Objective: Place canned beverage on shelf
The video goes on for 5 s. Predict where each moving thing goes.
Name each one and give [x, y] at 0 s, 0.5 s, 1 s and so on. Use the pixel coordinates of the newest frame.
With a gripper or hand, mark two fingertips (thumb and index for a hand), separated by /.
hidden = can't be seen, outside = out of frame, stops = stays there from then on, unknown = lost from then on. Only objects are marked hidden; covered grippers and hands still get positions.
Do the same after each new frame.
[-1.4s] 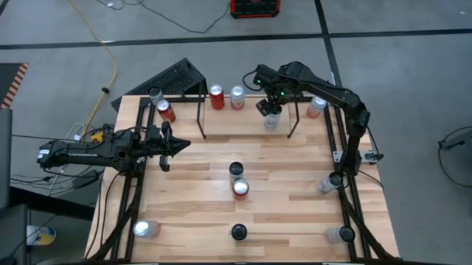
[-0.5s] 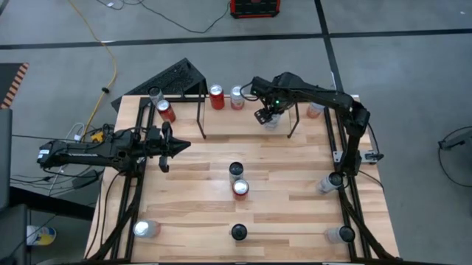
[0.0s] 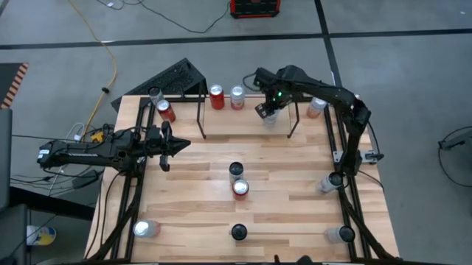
white slim can with black lid: [271, 114] [268, 106] [264, 98] [262, 95] stops
robot's right gripper: [269, 112]/[278, 107] [264, 97]/[272, 93] [264, 97]/[272, 92] [261, 95]/[268, 89] [258, 98]/[265, 91] [254, 98]/[263, 90] [254, 99]/[264, 89] [254, 89]/[265, 78] [262, 77]/[274, 66] [278, 119]/[288, 103] [270, 135]/[277, 117]

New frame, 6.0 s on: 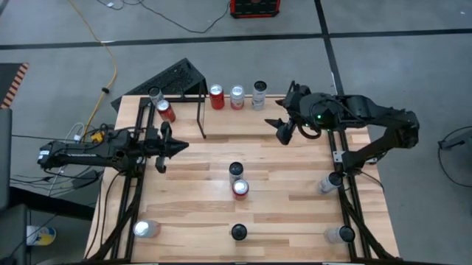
robot's left gripper: [188, 144]/[188, 144] [186, 134]/[186, 134] [181, 138]/[181, 138] stops
robot's right gripper: [266, 118]/[275, 103] [274, 128]/[281, 112] [267, 145]/[274, 128] [263, 170]/[265, 155] [306, 161]/[317, 152] [311, 192]/[325, 185] [331, 223]/[349, 217] [337, 232]/[354, 224] [338, 238]/[354, 228] [337, 243]/[351, 233] [339, 244]/[352, 232]

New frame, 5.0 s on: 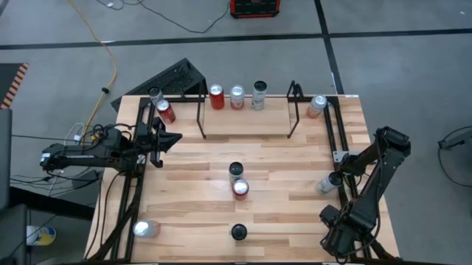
white and pink slim can with black lid: hidden hidden [289, 188] [278, 156] [271, 128] [272, 119] [277, 111] [282, 112] [279, 115] [279, 118] [279, 120]
robot's right gripper: [339, 244]/[352, 232] [337, 241]/[346, 233] [308, 211]/[317, 203] [280, 154]/[289, 150] [278, 119]/[287, 117] [268, 108]/[277, 107] [284, 112]/[293, 109] [287, 113]/[296, 110] [283, 117]/[293, 113] stops

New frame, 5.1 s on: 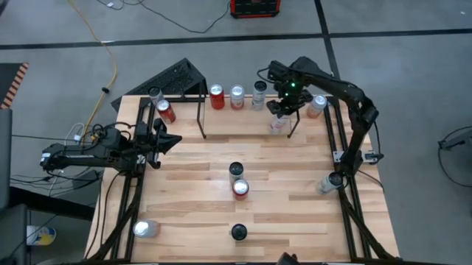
white and pink slim can with black lid: [279, 121] [278, 121] [277, 121] [276, 121] [276, 121] [276, 121] [276, 121] [276, 121] [277, 119] [278, 107] [277, 97]
robot's right gripper: [279, 118]/[291, 114] [275, 119]/[290, 113] [270, 118]/[286, 111] [267, 109]/[281, 99] [273, 120]/[274, 101] [279, 124]/[279, 106] [276, 125]/[276, 108] [279, 124]/[278, 112] [281, 120]/[280, 110] [284, 111]/[284, 101] [281, 99]/[281, 89]

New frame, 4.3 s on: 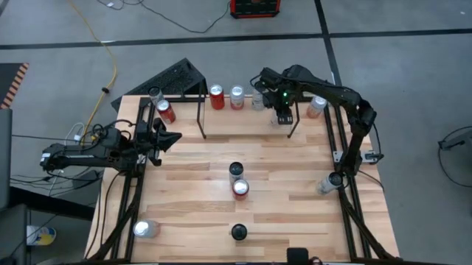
white and pink slim can with black lid: [279, 114] [277, 97] stops
human hand on the right: outside [305, 264]/[313, 246] [306, 256]/[315, 237] [307, 255]/[315, 236] [306, 255]/[310, 234] [305, 255]/[309, 233] [305, 255]/[308, 232] [306, 255]/[309, 232] [309, 256]/[312, 233] [311, 259]/[315, 237] [313, 262]/[319, 243]
robot's right gripper: [283, 114]/[283, 105] [279, 100]/[280, 90] [280, 99]/[280, 89] [282, 99]/[282, 89] [282, 100]/[282, 90] [279, 101]/[280, 90] [280, 99]/[280, 88] [280, 99]/[281, 88] [279, 100]/[281, 86] [281, 97]/[282, 80] [284, 91]/[285, 74]

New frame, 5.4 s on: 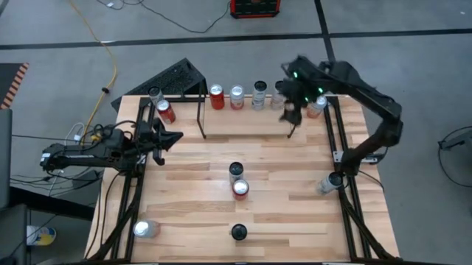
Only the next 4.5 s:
robot's left gripper: [182, 133]/[182, 133] [187, 151]/[187, 151] [188, 135]/[188, 135] [190, 126]/[190, 126] [175, 116]/[175, 116] [169, 117]/[169, 117] [168, 104]/[172, 105] [165, 102]/[175, 106] [159, 102]/[172, 108] [159, 103]/[172, 108]
robot's right gripper: [279, 120]/[283, 107] [266, 182]/[271, 167] [249, 188]/[256, 174] [275, 176]/[281, 161] [273, 176]/[280, 162] [273, 174]/[280, 159] [279, 168]/[285, 153] [278, 159]/[284, 145] [274, 157]/[280, 143] [274, 157]/[280, 143]

